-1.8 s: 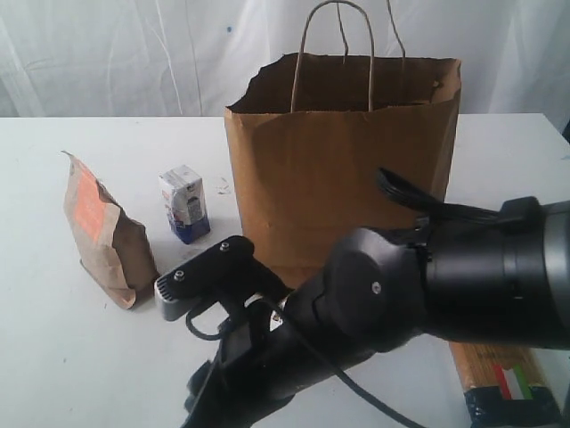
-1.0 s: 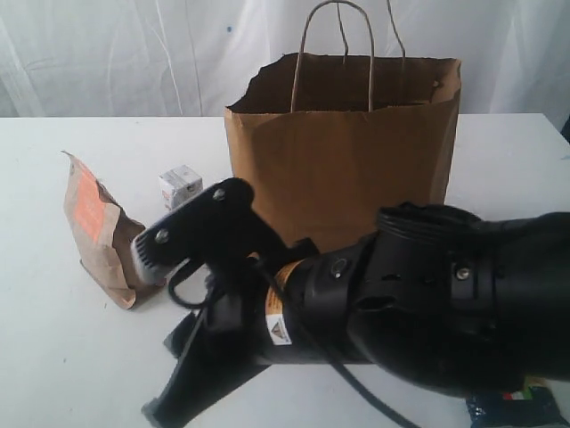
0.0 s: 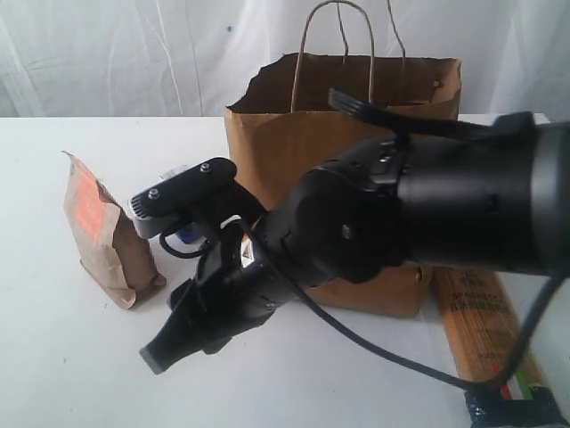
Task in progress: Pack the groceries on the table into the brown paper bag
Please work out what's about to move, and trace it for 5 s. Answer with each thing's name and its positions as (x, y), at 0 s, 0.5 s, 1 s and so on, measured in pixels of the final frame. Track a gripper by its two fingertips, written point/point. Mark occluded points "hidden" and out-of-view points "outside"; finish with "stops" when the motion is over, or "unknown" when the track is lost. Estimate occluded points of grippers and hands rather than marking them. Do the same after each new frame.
small white garlic clove: hidden (232, 309) hidden hidden hidden hidden (323, 218) hidden hidden hidden hidden
robot's right gripper: (177, 314)/(215, 280) (199, 308)/(233, 281) (215, 308)/(244, 286) (216, 304)/(241, 284) (227, 297)/(239, 287) (208, 308)/(218, 298) (264, 315)/(278, 302) (408, 125)/(425, 119) outside (373, 37)/(384, 34) (328, 31)/(376, 15)

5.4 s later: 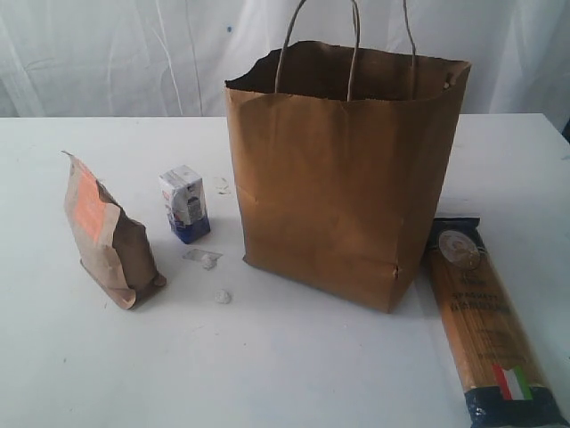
robot's right gripper: outside (536, 81)/(562, 74) (527, 276)/(530, 276) (475, 255)/(478, 254) (283, 293)/(285, 291) (219, 292)/(235, 276) (209, 287)/(231, 268) (203, 291)/(233, 267) (210, 284)/(221, 276) (169, 277)/(180, 268) (343, 103)/(356, 97)

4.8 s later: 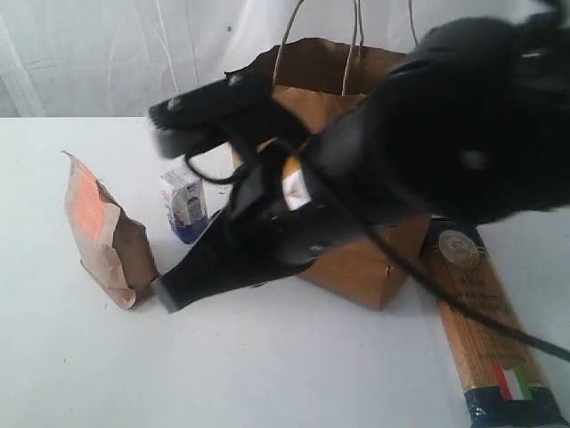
robot's right gripper: (218, 237)/(229, 230) outside (383, 42)/(405, 39) outside outside (346, 238)/(394, 199) (231, 275)/(274, 243) (176, 259)/(209, 237) (185, 252)/(215, 230) (183, 257)/(212, 236) (175, 235)/(206, 218)

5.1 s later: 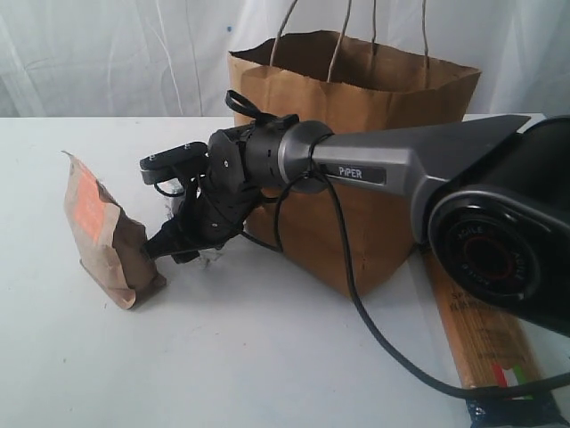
robot's right gripper: (176, 235)/(207, 218) (183, 243)/(209, 229) (185, 251)/(198, 243) (157, 239)/(170, 231) (222, 219)/(236, 208) (413, 42)/(431, 36) (435, 22)/(448, 19) (379, 33)/(430, 11) (364, 41)/(409, 13) (329, 98)/(366, 56) (339, 119)/(341, 118)

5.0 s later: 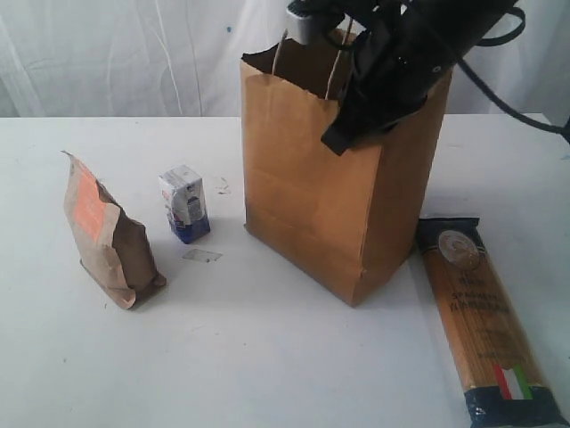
brown paper bag: (342, 162) (337, 164) (338, 163) (343, 160) (343, 161) (341, 165) (337, 173) stops
robot's right gripper: (339, 116)/(340, 116) (348, 124)/(348, 124) (361, 109)/(361, 109) (358, 84)/(392, 54) (330, 124)/(365, 89) (345, 135)/(345, 135) (333, 143)/(333, 143) (347, 127)/(347, 127) (402, 55)/(431, 35) (568, 234)/outside outside

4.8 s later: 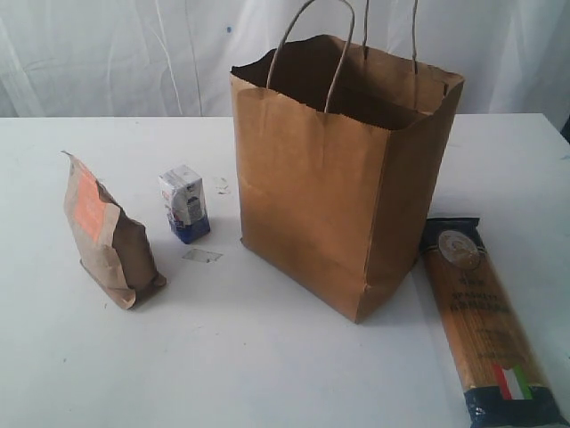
robot's left gripper: outside outside outside outside outside outside outside outside outside outside (110, 52)/(167, 72)
robot's right gripper: outside (555, 326)/outside outside (553, 246)/outside (513, 332)/(543, 312) (509, 353)/(538, 333) stops

